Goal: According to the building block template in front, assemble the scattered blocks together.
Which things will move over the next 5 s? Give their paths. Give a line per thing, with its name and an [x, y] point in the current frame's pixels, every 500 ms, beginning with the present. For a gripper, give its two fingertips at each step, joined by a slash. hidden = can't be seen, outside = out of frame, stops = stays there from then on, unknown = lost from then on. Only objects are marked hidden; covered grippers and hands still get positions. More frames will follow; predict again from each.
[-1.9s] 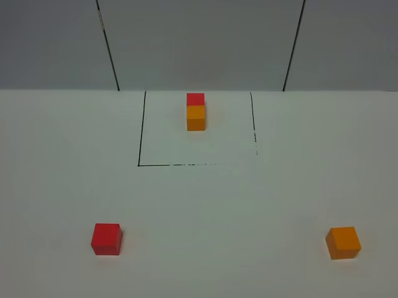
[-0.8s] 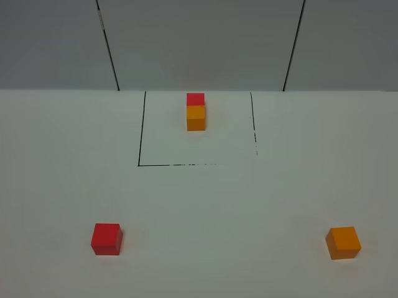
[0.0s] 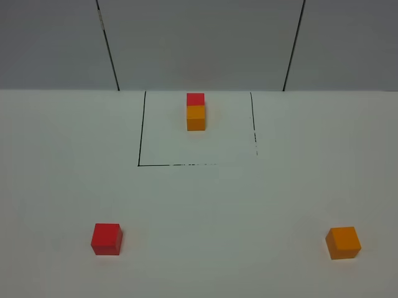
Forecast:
red cube: [107, 239] [107, 239] [107, 239] [107, 239] [107, 239] [107, 239] [107, 239] [107, 239] [107, 239] [103, 239] [101, 220]
left gripper: outside outside outside [0, 245]/[14, 248] [20, 222]/[69, 226] [54, 236]/[116, 236] [68, 245]/[128, 244] [76, 249]/[133, 248] [78, 252]/[131, 253] [84, 253]/[116, 254] [86, 232]/[114, 235]

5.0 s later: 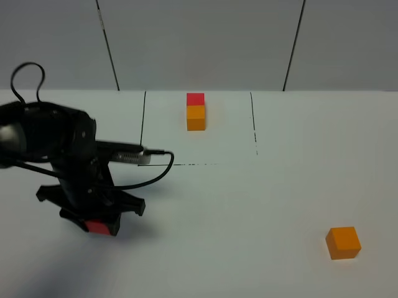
red cube: [101, 220] [154, 187] [204, 185] [225, 200] [233, 212] [236, 215] stops
left gripper: [86, 232]/[114, 235] [151, 185]/[158, 204] [204, 179]/[205, 201] [225, 193]/[225, 215] [233, 205]/[232, 226] [236, 208]/[235, 229] [238, 201]/[236, 238] [237, 195]/[234, 240] [230, 152]/[235, 194] [135, 108]/[164, 139] outside

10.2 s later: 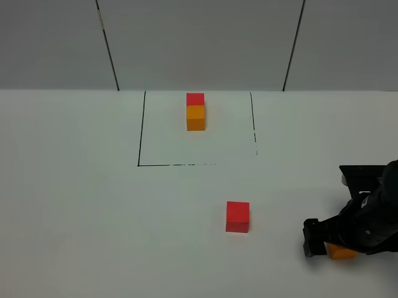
orange cube: [343, 243] [343, 243] [343, 243] [334, 237] [311, 225] [289, 213] [278, 211] [273, 216] [272, 218] [271, 218] [268, 217]
right gripper: [309, 256]/[370, 253] [317, 256]/[367, 253] [326, 257]/[363, 253] [323, 252]/[349, 245] [306, 239]/[321, 227] [290, 227]/[292, 209] [281, 226]/[280, 206] [277, 232]/[276, 211] [276, 234]/[275, 213] [275, 234]/[274, 213] [272, 234]/[271, 212]

